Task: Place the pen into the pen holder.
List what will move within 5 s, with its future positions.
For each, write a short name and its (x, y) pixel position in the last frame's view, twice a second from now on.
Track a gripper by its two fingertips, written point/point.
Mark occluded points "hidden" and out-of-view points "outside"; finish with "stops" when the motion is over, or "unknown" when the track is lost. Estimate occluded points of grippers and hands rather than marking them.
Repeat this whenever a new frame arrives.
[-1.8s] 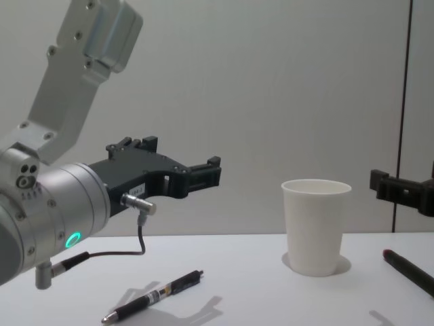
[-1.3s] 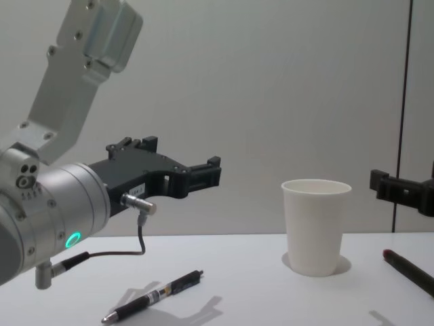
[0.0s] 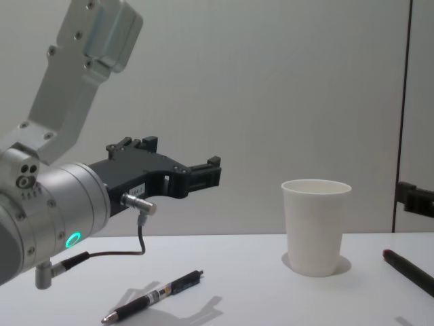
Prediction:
right gripper: (403, 191)/(433, 181) outside outside outside outside outside (416, 204)/(433, 198) (417, 212)/(433, 206) (418, 224)/(433, 218) (414, 236)/(433, 230) (407, 248)/(433, 242)

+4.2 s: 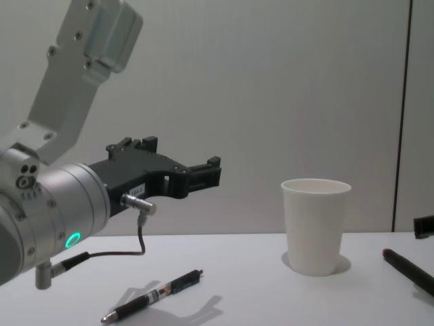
black marker with red end: (419, 278) (419, 278) (419, 278) (419, 278) (419, 278) (419, 278) (420, 278) (423, 278) (425, 278) (424, 261) (424, 206)
right gripper: (418, 229)/(433, 223) (411, 241)/(433, 235) (404, 253)/(433, 247) (398, 261)/(433, 255) (392, 265)/(433, 260) (391, 270)/(433, 265) (398, 274)/(433, 269) (410, 275)/(432, 271) (417, 276)/(431, 273) (415, 255)/(429, 253) (416, 209)/(430, 205)

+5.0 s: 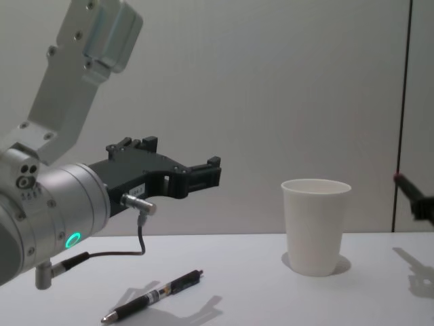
black marker with red end: (424, 206) (399, 164) (373, 122) (348, 79) (331, 99) (315, 118) (314, 146) (324, 179) (333, 209) stops
right gripper: (416, 209)/(430, 205) (392, 165)/(405, 160) (367, 121)/(381, 115) (342, 77)/(356, 70) (325, 94)/(339, 88) (307, 112)/(322, 106) (295, 123)/(315, 115) (286, 131)/(315, 119) (278, 138)/(316, 123) (282, 134)/(330, 118) (296, 125)/(347, 110)

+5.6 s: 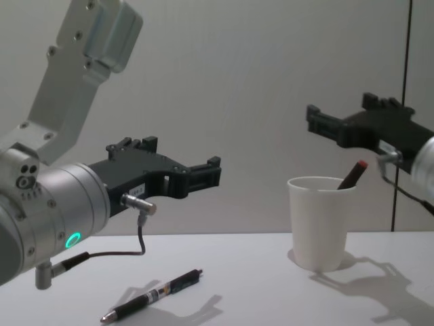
left gripper: (151, 143)/(215, 164) (151, 143)/(215, 164) (151, 143)/(215, 164) (152, 145)/(215, 165) (152, 146)/(215, 166) (140, 155)/(201, 173) (125, 167)/(184, 186) (125, 185)/(181, 206) (129, 206)/(181, 229) (133, 225)/(181, 249) (134, 245)/(181, 269)
right gripper: (312, 113)/(368, 101) (342, 139)/(401, 128) (366, 164)/(427, 153) (371, 170)/(430, 161) (375, 177)/(433, 168) stops

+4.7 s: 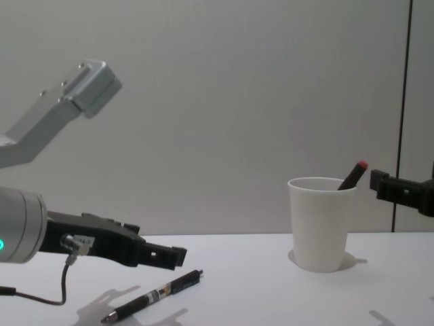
left gripper: (134, 232)/(181, 256) (134, 253)/(180, 277) (133, 265)/(179, 290) (132, 274)/(178, 299) (132, 278)/(178, 302) (132, 279)/(178, 302) (135, 280)/(180, 300) (138, 282)/(181, 298) (139, 283)/(182, 299) (139, 284)/(182, 300) (140, 286)/(183, 303)

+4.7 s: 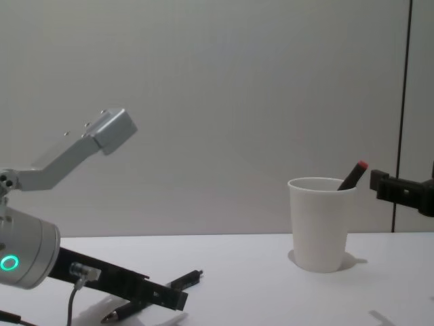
black ballpoint pen: (153, 297) (153, 297) (153, 297) (153, 297) (153, 297) (155, 298) (157, 298) (157, 281) (155, 234) (156, 166) (165, 115)
left gripper: (140, 285)/(183, 301) (140, 287)/(184, 304) (140, 287)/(184, 305) (140, 288)/(181, 302) (141, 288)/(178, 300) (147, 290)/(173, 299) (154, 294)/(166, 299) (157, 277)/(163, 280) (154, 231)/(160, 233) (154, 163)/(160, 165) (162, 114)/(169, 115)

